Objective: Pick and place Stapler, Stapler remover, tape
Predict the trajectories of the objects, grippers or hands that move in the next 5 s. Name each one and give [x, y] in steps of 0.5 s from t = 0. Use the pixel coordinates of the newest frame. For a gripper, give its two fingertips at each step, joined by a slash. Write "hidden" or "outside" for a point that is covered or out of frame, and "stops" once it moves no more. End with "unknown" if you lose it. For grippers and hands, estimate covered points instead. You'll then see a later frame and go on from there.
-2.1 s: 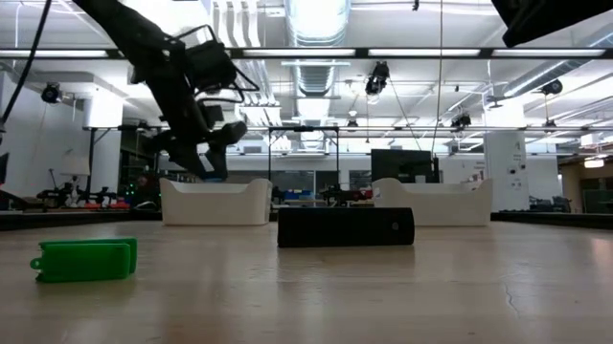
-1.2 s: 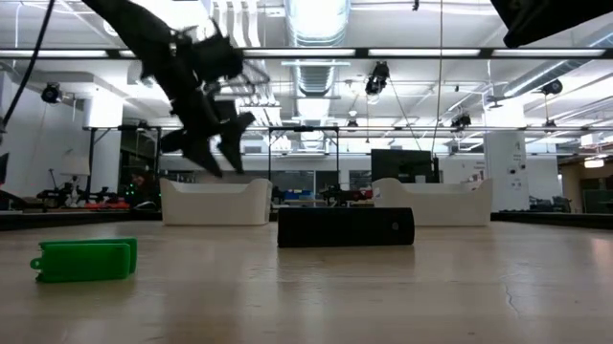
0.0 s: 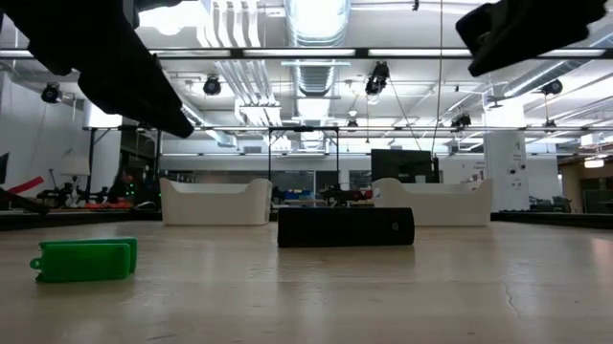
green staple remover: [86, 260] [86, 260] [86, 260] [86, 260] [87, 259] [89, 258] [176, 215] [230, 131] [237, 142] [226, 180] hidden
robot's left gripper: [189, 129]/[180, 104] [190, 139]/[180, 115] [141, 181]/[121, 152] [141, 254]/[112, 258] [129, 268]/[102, 279] [130, 266]/[117, 274] [202, 214]/[204, 218] [248, 118]/[256, 119] [237, 145]/[244, 145] [223, 184]/[231, 184] [222, 203]/[230, 205]
robot's right gripper: [473, 75]/[473, 75] [476, 81]/[476, 81] [487, 97]/[487, 97] [498, 133]/[498, 133] stops

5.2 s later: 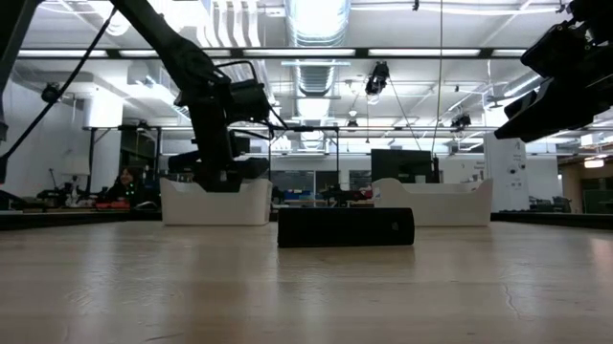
black stapler: [346, 227] [346, 227] [346, 227] [346, 227] [346, 227] [345, 227] [341, 227] [320, 212] [258, 147] hidden hidden
robot's left gripper: [220, 202]/[230, 203] [237, 165]/[253, 166] [332, 77]/[344, 65] [386, 125]/[406, 118] [386, 188]/[405, 189] [364, 215]/[379, 221] [362, 220]/[368, 223] [353, 203]/[357, 205] [272, 134]/[275, 137] [232, 133]/[234, 135] [229, 163]/[232, 165]

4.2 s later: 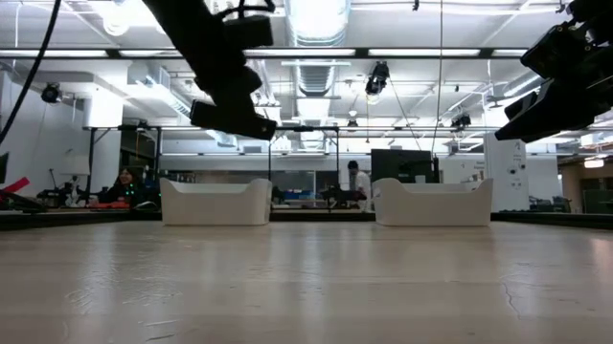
robot's left gripper: [253, 117]/[254, 119] [229, 148]/[231, 150] [225, 173]/[227, 174] [222, 181]/[225, 182] [286, 144]/[287, 144] [239, 99]/[239, 99] [179, 79]/[179, 78] [160, 69]/[159, 68] stops
robot's right gripper: [499, 138]/[499, 138] [499, 138]/[499, 138] [499, 138]/[499, 138] [499, 138]/[499, 138] [499, 138]/[499, 138] [499, 138]/[499, 138] [499, 138]/[499, 138] [500, 139]/[500, 139] [495, 122]/[495, 122] [483, 94]/[483, 94] [491, 87]/[491, 87]

